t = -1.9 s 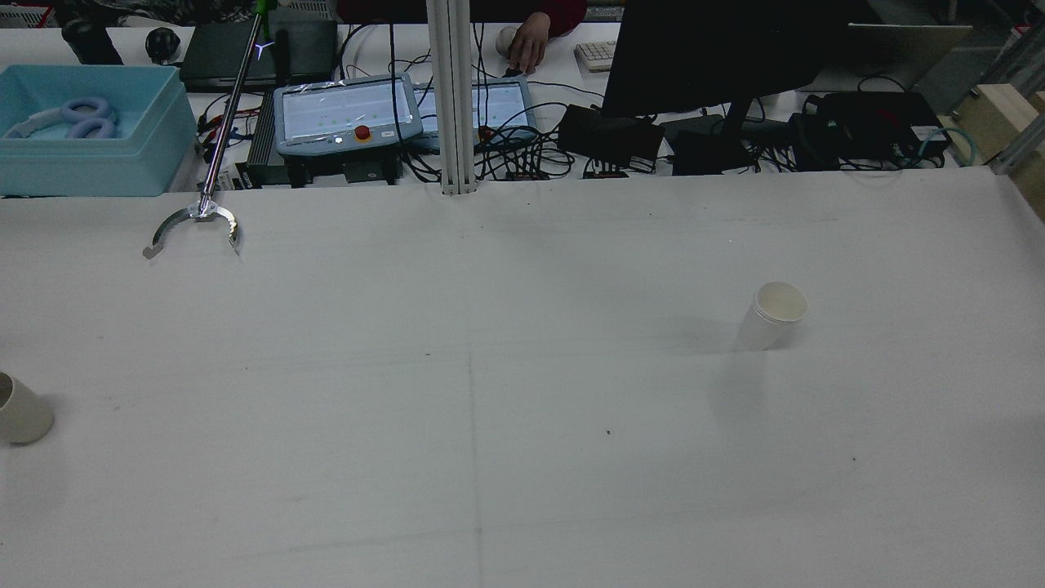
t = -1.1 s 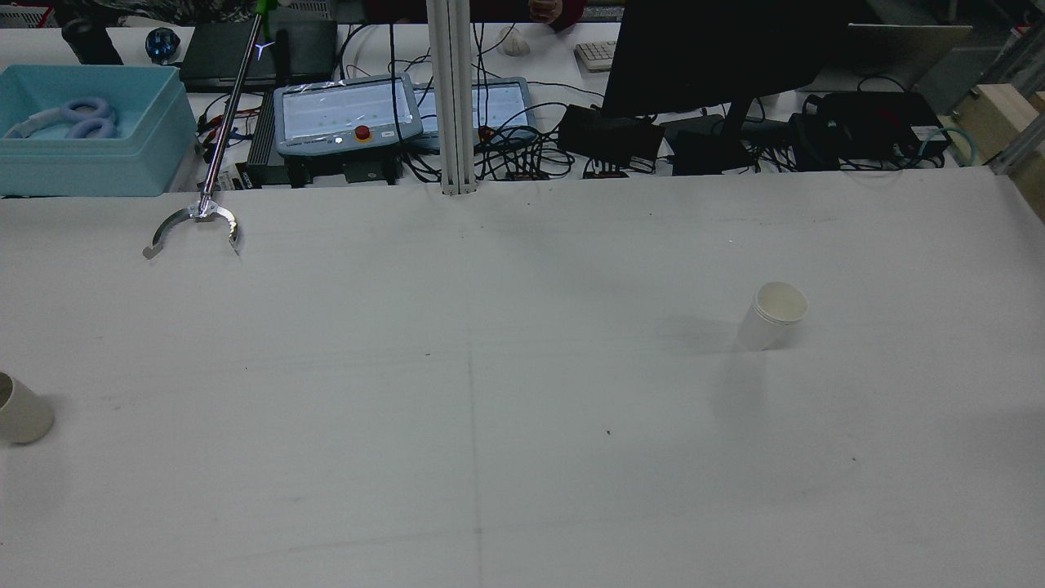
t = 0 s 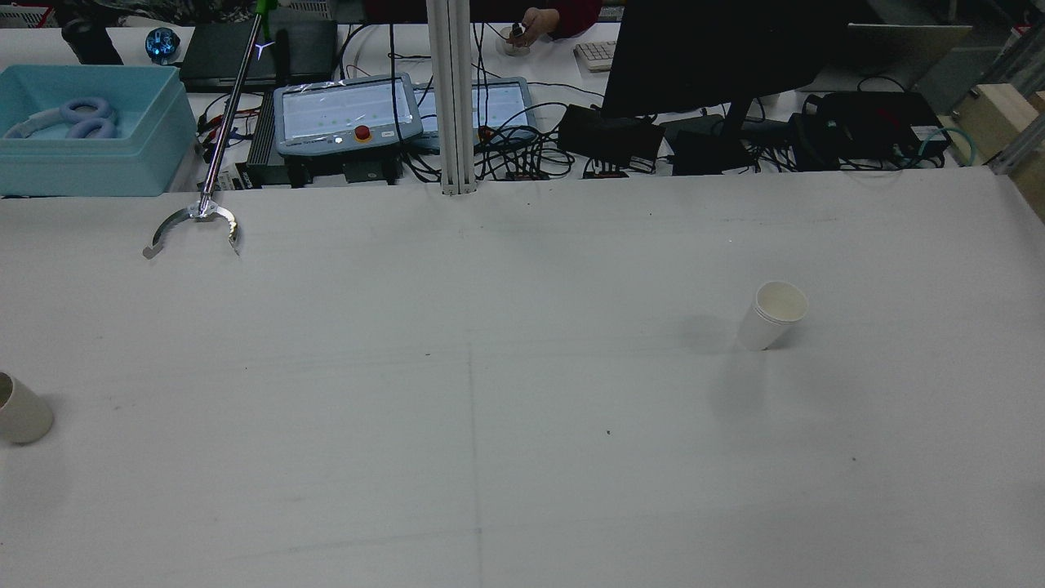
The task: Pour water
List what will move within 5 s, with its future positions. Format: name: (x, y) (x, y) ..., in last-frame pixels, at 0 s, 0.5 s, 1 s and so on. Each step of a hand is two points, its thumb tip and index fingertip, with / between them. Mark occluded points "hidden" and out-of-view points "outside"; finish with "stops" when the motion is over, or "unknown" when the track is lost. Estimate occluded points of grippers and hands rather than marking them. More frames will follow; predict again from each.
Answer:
robot's left hand: outside outside outside outside outside outside outside (24, 384) (31, 385) (24, 393) (23, 393)

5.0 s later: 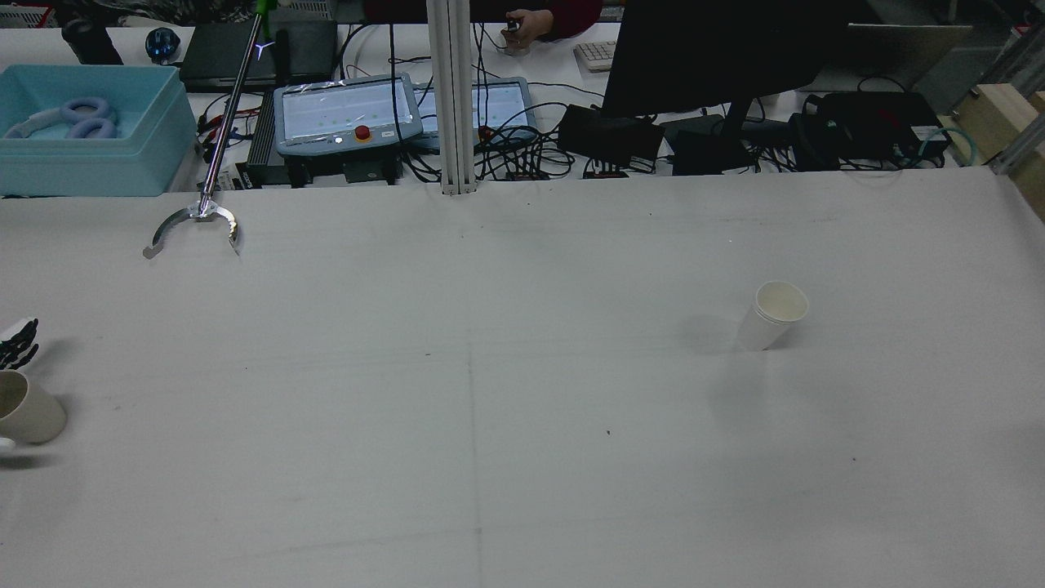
left robot hand: (15, 443)/(36, 319) (21, 438)/(44, 326) (20, 438)/(51, 339) (17, 438)/(49, 349) (7, 445)/(49, 354) (13, 445)/(51, 360) (18, 443)/(52, 367) (20, 439)/(49, 376) (21, 435)/(46, 375) (22, 428)/(42, 376) (24, 417)/(47, 366)

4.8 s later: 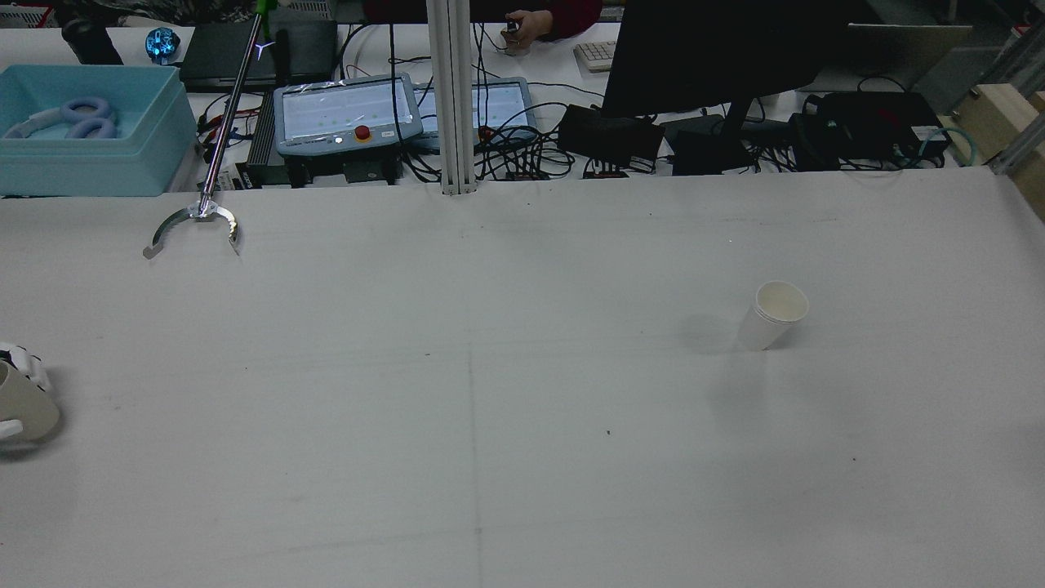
beige cup: (16, 400) (23, 381) (14, 366) (2, 364) stops
left robot hand: (21, 426)/(44, 376) (29, 404)/(51, 352) (24, 385)/(45, 337) (10, 380)/(40, 337) (5, 379)/(42, 338) stops
right robot hand: outside outside outside outside outside (978, 157)/(1003, 106) (947, 193)/(964, 137) (914, 230)/(924, 168) (882, 267)/(884, 199) (866, 282)/(870, 207) (842, 291)/(846, 207)

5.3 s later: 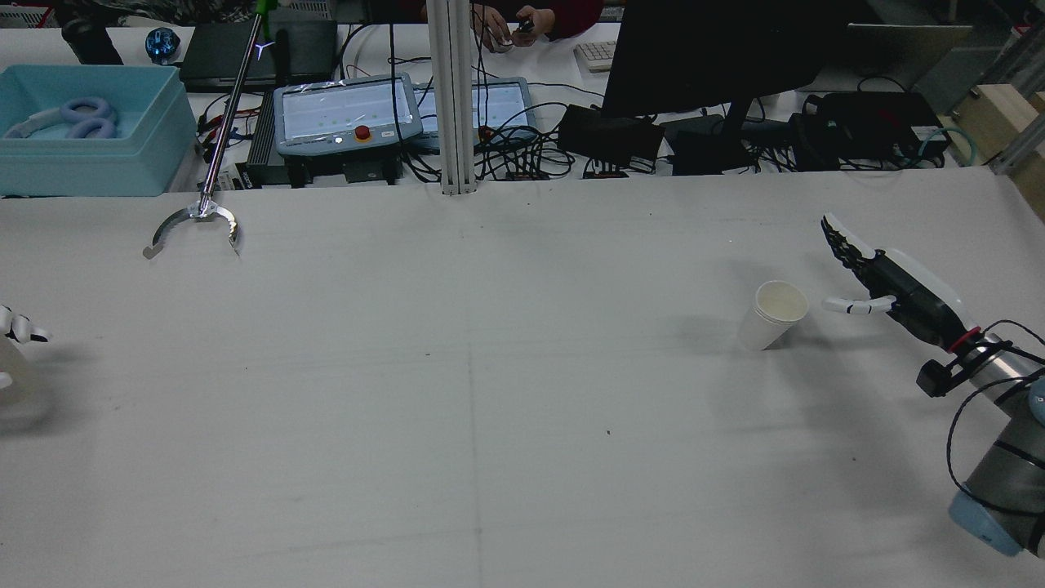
left robot hand: (11, 379)/(49, 338) (9, 378)/(47, 338) (6, 378)/(45, 338) (4, 379)/(43, 337) (2, 381)/(41, 337) (1, 384)/(37, 338) (0, 385)/(36, 338) (0, 387)/(35, 339) (0, 388)/(33, 341) stops
right robot hand: (823, 304)/(825, 216) (809, 316)/(811, 228) (796, 327)/(798, 241) (792, 327)/(791, 248) (785, 324)/(783, 250) (761, 315)/(762, 241) (753, 312)/(752, 240) (751, 315)/(742, 249) (748, 318)/(736, 260) (749, 317)/(732, 271) (766, 303)/(744, 263)

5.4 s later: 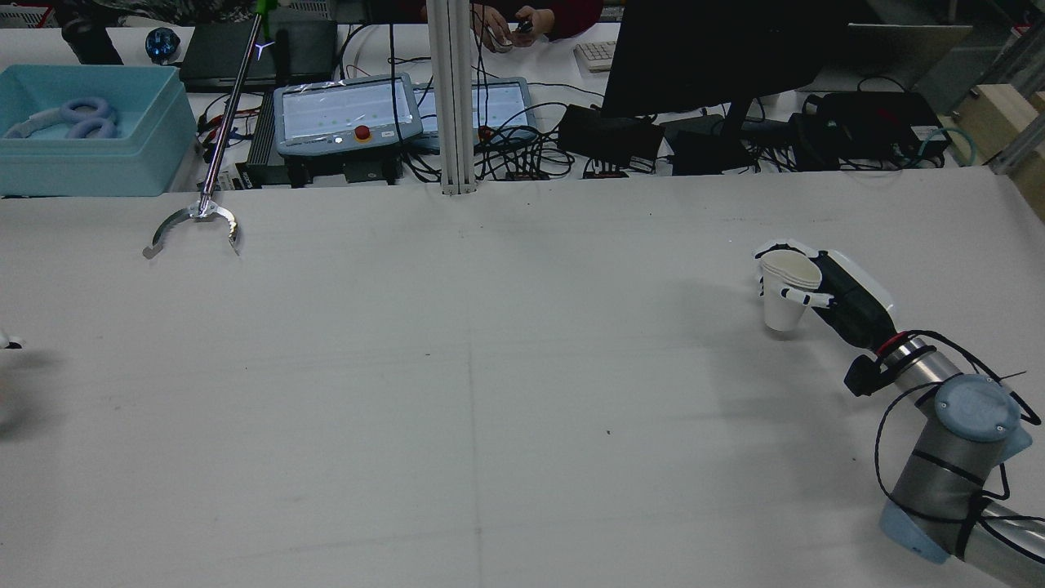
beige cup: (0, 382) (1, 375) (23, 333) (59, 313) (146, 310) (261, 323) (402, 351) (447, 361) (496, 332) (507, 302) (518, 272)
white paper cup: (789, 287) (831, 212) (807, 162) (849, 102) (867, 86) (846, 86) (781, 100) (706, 133) (665, 152) (657, 154) (649, 157)
left robot hand: (0, 392)/(21, 345) (2, 385)/(28, 338) (43, 348)/(82, 309) (88, 329)/(124, 291) (173, 330)/(207, 292) (288, 348)/(316, 309) (431, 384)/(448, 342) (476, 391)/(486, 355) (525, 363)/(529, 326) (536, 335)/(535, 288) (546, 306)/(540, 249)
right robot hand: (781, 291)/(756, 255) (823, 217)/(799, 181) (795, 167)/(771, 127) (838, 110)/(810, 62) (855, 95)/(828, 45) (833, 98)/(807, 47) (767, 118)/(741, 64) (688, 158)/(662, 101) (646, 179)/(623, 118) (638, 187)/(617, 127) (631, 195)/(611, 135)
human hand on the left: (509, 33)/(501, 46) (508, 31)/(500, 44) (508, 31)/(500, 44) (506, 31)/(498, 46) (509, 32)/(501, 46) (509, 27)/(500, 38) (505, 13)/(495, 20) outside outside outside outside

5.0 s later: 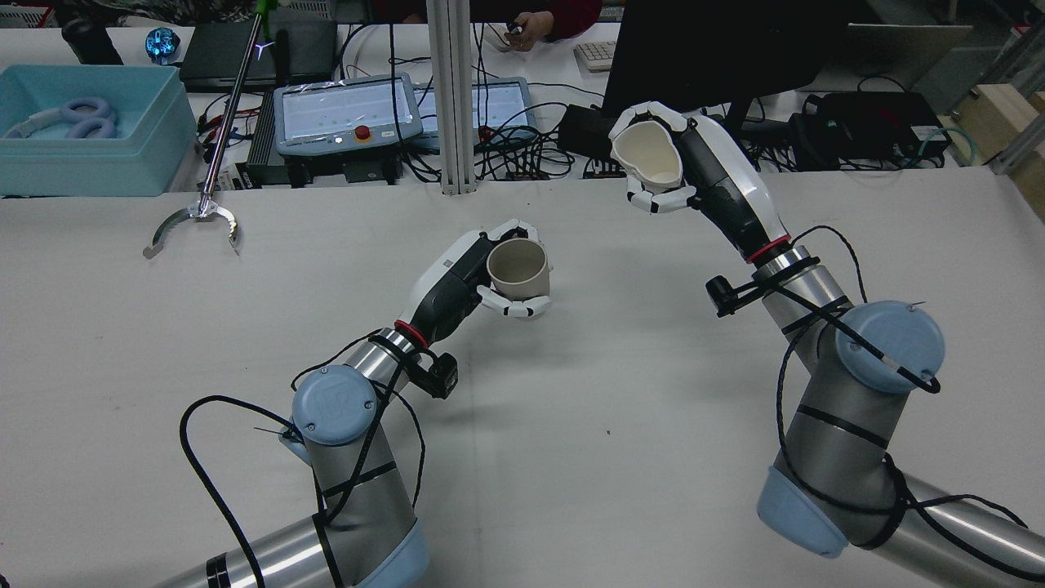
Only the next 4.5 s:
beige cup: (519, 269) (533, 266) (535, 262) (531, 258) (528, 255) (526, 247) (518, 227) (518, 226) (514, 229) (434, 236)
white paper cup: (648, 157) (607, 130) (601, 118) (631, 101) (667, 72) (673, 86) (660, 121) (658, 121) (729, 67) (842, 109)
left robot hand: (547, 304)/(540, 247) (563, 298)/(553, 236) (566, 293)/(554, 228) (561, 288)/(549, 224) (557, 284)/(546, 221) (555, 278)/(544, 214) (549, 258)/(537, 196) (550, 257)/(537, 193) (545, 260)/(536, 197) (463, 261)/(464, 220)
right robot hand: (630, 196)/(611, 136) (593, 173)/(572, 99) (591, 164)/(565, 79) (621, 149)/(592, 62) (656, 121)/(626, 38) (663, 130)/(632, 58) (653, 160)/(619, 96) (651, 159)/(615, 96) (710, 104)/(686, 32) (835, 113)/(812, 45)

